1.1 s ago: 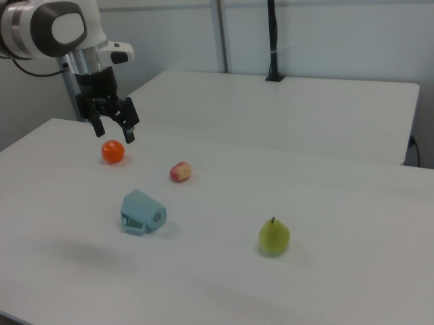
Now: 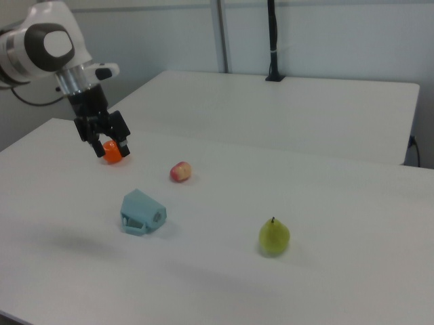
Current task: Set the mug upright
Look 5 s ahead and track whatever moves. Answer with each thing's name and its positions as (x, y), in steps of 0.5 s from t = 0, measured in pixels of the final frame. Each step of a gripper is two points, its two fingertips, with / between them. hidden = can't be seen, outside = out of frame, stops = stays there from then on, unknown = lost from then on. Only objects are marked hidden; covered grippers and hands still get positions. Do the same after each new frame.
teal faceted mug: (143, 212) (143, 212) (143, 212) (143, 213) (143, 213) (142, 209) (142, 205) (137, 198) (129, 188) (131, 189) (133, 190)
robot gripper: (101, 156)/(125, 155) (112, 185)/(128, 180) (122, 200)/(134, 194) (125, 206)/(141, 201) (128, 208)/(146, 205) (134, 203)/(146, 201) (139, 197)/(147, 196) (141, 190)/(145, 190) (134, 180)/(139, 180) (128, 166)/(141, 169) (123, 152)/(143, 158)

